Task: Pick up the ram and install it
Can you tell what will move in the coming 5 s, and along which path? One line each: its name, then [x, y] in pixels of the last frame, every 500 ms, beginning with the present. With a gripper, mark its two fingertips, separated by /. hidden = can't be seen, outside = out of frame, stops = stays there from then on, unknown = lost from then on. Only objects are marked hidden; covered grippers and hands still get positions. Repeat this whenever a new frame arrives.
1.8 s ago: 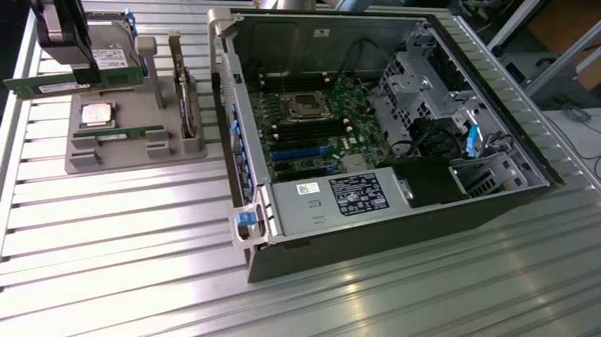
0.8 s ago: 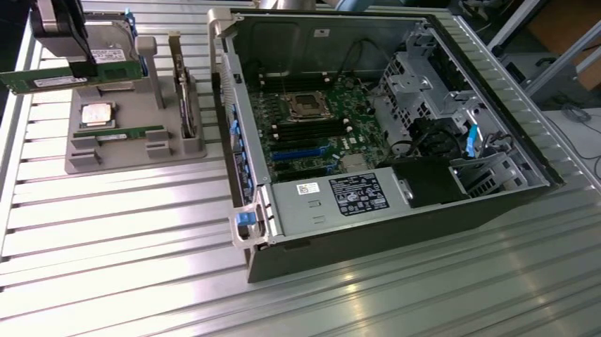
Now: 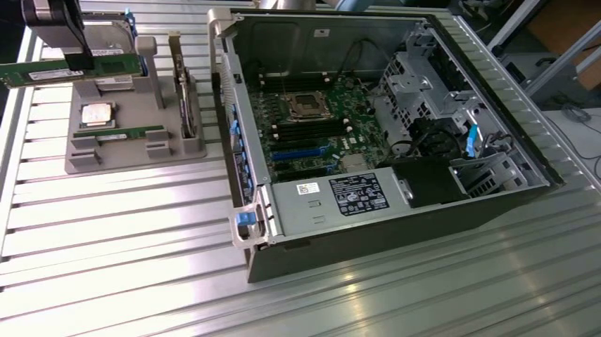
green RAM stick: [68, 70] [65, 67] [62, 63] [60, 58] [59, 56] [59, 56] [63, 56] [68, 56] [74, 56] [79, 56] [85, 56]
robot gripper: [82, 70]/[82, 66] [80, 66]/[80, 62] [77, 62]/[77, 57] [75, 57]/[75, 52] [74, 55]/[74, 51] [74, 55]/[74, 51] [77, 55]/[77, 51] [81, 55]/[81, 51] [87, 56]/[87, 51] [93, 56]/[93, 51] [99, 56]/[99, 51]

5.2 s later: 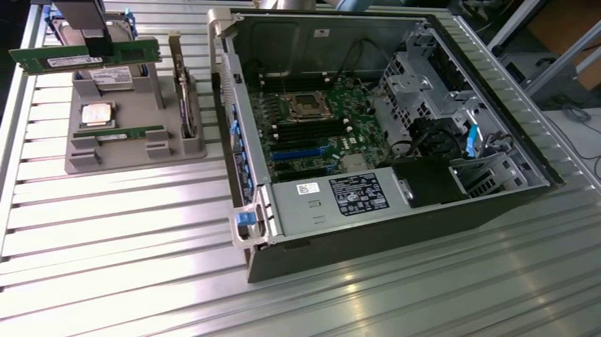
green RAM stick: [87, 56] [93, 56] [99, 57] [105, 57] [111, 57] [117, 57] [123, 57] [131, 57] [137, 57] [142, 58] [148, 58]
robot gripper: [101, 56]/[101, 51] [108, 56]/[108, 51] [114, 56]/[114, 51] [120, 56]/[120, 51] [126, 56]/[126, 51] [132, 57]/[132, 52] [138, 57]/[138, 52] [145, 57]/[145, 52] [151, 57]/[151, 52] [156, 57]/[156, 52] [162, 57]/[162, 52]

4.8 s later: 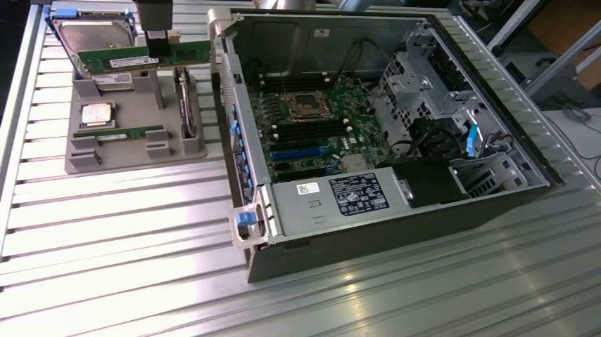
green RAM stick: [146, 58] [151, 58] [157, 58] [162, 58] [166, 58] [170, 58] [174, 58] [177, 58] [180, 58] [184, 58] [187, 58]
robot gripper: [160, 57]/[160, 52] [165, 57]/[165, 52] [171, 57]/[171, 52] [176, 57]/[176, 52] [181, 57]/[181, 52] [184, 57]/[184, 52] [188, 57]/[188, 52] [191, 57]/[191, 52] [194, 57]/[194, 52] [198, 57]/[198, 52] [202, 57]/[202, 52]

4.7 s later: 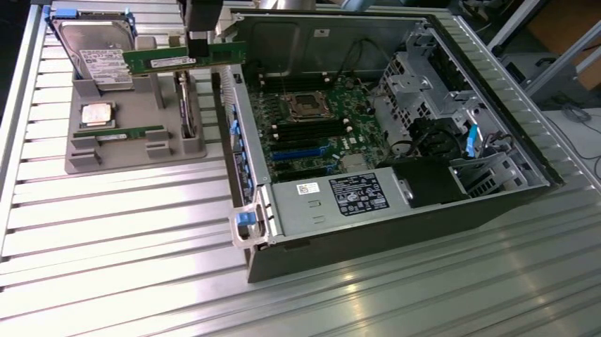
green RAM stick: [185, 58] [189, 58] [193, 58] [197, 58] [201, 58] [207, 58] [212, 58] [217, 58] [222, 58] [228, 58] [234, 58]
robot gripper: [199, 57]/[199, 52] [203, 57]/[203, 52] [207, 57]/[207, 52] [212, 57]/[212, 52] [216, 57]/[216, 52] [222, 57]/[222, 52] [226, 57]/[226, 52] [231, 57]/[231, 52] [236, 57]/[236, 52] [242, 57]/[242, 52] [248, 57]/[248, 52]

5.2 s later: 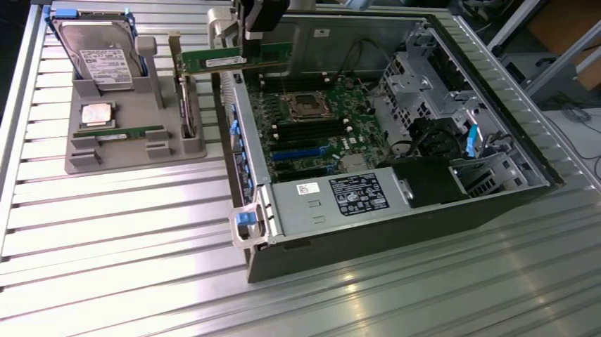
green RAM stick: [237, 58] [243, 58] [249, 58] [255, 58] [259, 58] [264, 58] [270, 58] [275, 58] [280, 58] [287, 58] [293, 58]
robot gripper: [251, 57]/[251, 52] [257, 57]/[257, 52] [263, 57]/[263, 52] [269, 57]/[269, 52] [273, 57]/[273, 52] [277, 57]/[277, 52] [284, 57]/[283, 52] [289, 57]/[288, 52] [294, 57]/[293, 52] [301, 57]/[300, 52] [308, 57]/[306, 52]

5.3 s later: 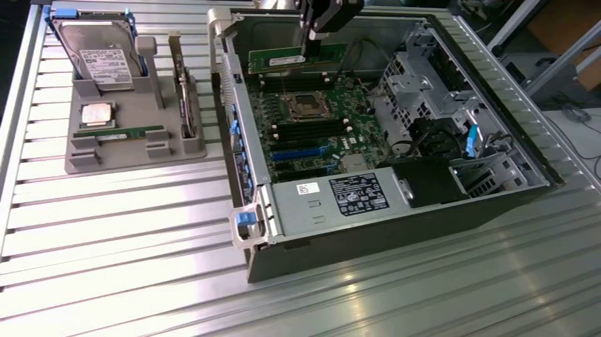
green RAM stick: [297, 58] [298, 52] [300, 45] [301, 41] [305, 41] [311, 41] [316, 41] [322, 41] [328, 41] [333, 41] [339, 40]
robot gripper: [312, 57]/[310, 52] [313, 51]/[311, 46] [313, 44]/[311, 40] [315, 40]/[313, 36] [319, 40]/[317, 36] [325, 40]/[323, 36] [330, 40]/[328, 36] [336, 40]/[334, 36] [342, 40]/[340, 36] [347, 40]/[345, 36] [352, 40]/[351, 36]

